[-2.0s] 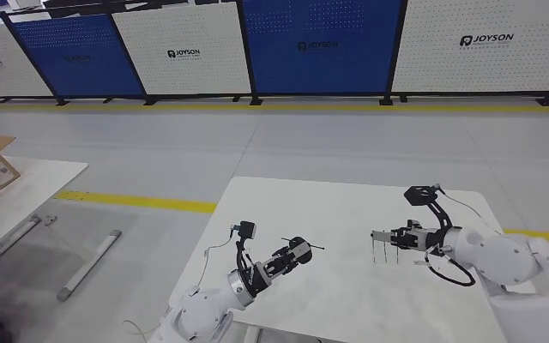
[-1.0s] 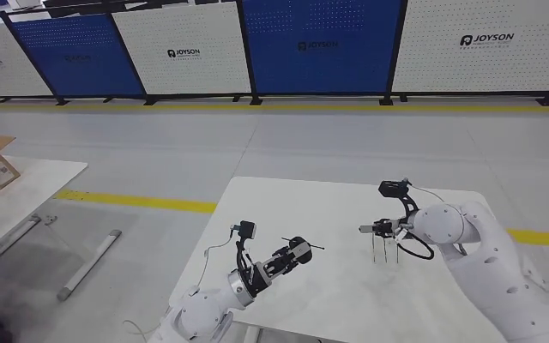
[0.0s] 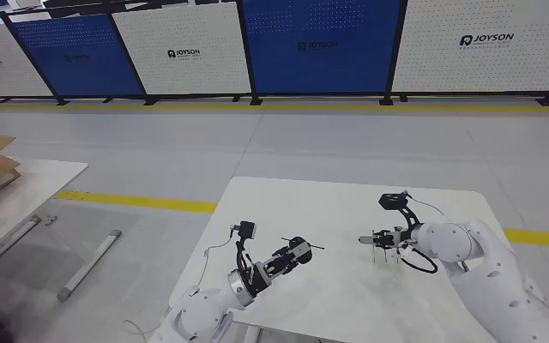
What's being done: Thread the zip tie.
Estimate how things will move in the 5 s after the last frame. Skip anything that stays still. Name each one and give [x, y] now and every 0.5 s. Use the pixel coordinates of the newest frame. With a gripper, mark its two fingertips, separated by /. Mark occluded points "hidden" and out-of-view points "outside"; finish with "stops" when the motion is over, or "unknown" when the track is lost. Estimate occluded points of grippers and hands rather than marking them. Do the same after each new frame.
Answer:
robot's right gripper: [358, 240]/[395, 237] [363, 235]/[398, 235] [366, 233]/[403, 235] [365, 234]/[404, 235] [366, 229]/[404, 231] [375, 231]/[395, 233] [375, 235]/[395, 237] [378, 239]/[391, 240] [375, 242]/[391, 244] [375, 243]/[387, 244] [377, 244]/[384, 245]

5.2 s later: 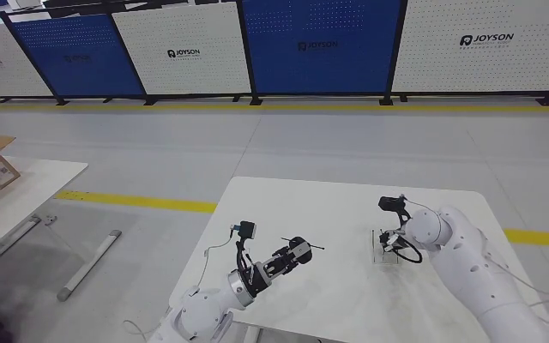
black zip tie: [383, 245] [383, 244] [388, 239] [388, 230] [388, 231] [390, 228] [394, 227] [396, 231] stops
robot's right gripper: [380, 244]/[380, 244] [380, 242]/[380, 242] [385, 235]/[386, 236] [384, 227]/[384, 227] [385, 228]/[385, 228] [385, 228]/[385, 228] [393, 225]/[393, 225] stops

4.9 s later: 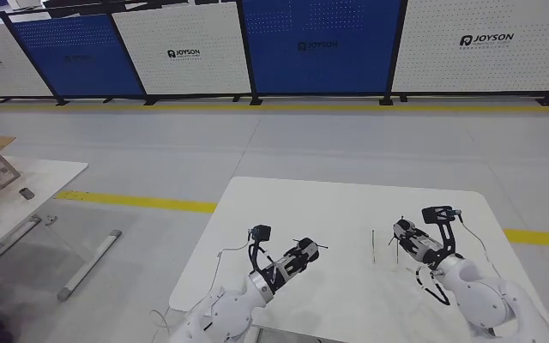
black zip tie: [396, 231] [396, 231] [396, 231] [401, 233] [400, 235] [399, 236] [398, 238] [389, 241] [376, 241] [364, 240] [358, 242]
robot's right gripper: [393, 225]/[393, 225] [393, 225]/[393, 225] [393, 225]/[393, 225] [398, 227]/[399, 227] [398, 227]/[398, 227] [396, 231]/[397, 231] [396, 231]/[397, 231] [380, 236]/[380, 236] [376, 236]/[376, 236] [359, 234]/[359, 234] [353, 236]/[353, 236]

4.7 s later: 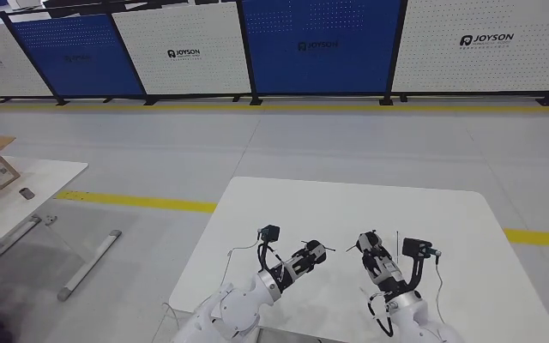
black zip tie: [318, 246] [318, 246] [318, 246] [315, 240] [315, 240] [314, 241] [310, 245] [309, 238] stops
black zip tie: [361, 241] [355, 243] [351, 242] [352, 241] [352, 238] [352, 237] [352, 237] [350, 237] [345, 238] stops
robot's left gripper: [325, 245]/[325, 245] [325, 245]/[325, 245] [325, 245]/[325, 245] [321, 239]/[321, 239] [321, 239]/[321, 239] [316, 234]/[317, 234] [316, 244]/[316, 244] [315, 237]/[315, 237] stops
robot's right gripper: [359, 234]/[360, 234] [353, 235]/[354, 236] [350, 234]/[351, 234] [350, 234]/[351, 234] [352, 231]/[352, 231] [351, 229]/[351, 229] [351, 229]/[351, 229] [349, 230]/[349, 230] [344, 231]/[345, 231] stops

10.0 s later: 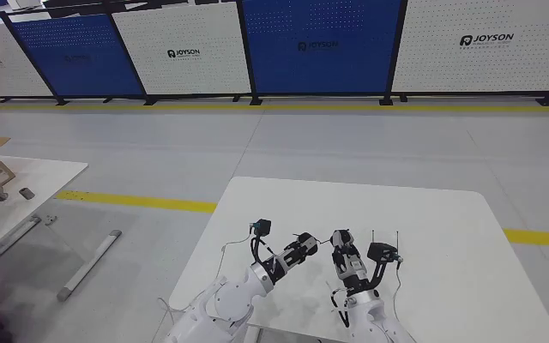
robot's right gripper: [335, 230]/[335, 230] [333, 231]/[333, 231] [345, 231]/[345, 231] [347, 230]/[347, 230] [342, 228]/[342, 228] [341, 228]/[341, 228] [338, 231]/[338, 231] [338, 233]/[339, 233] [344, 233]/[344, 233] stops

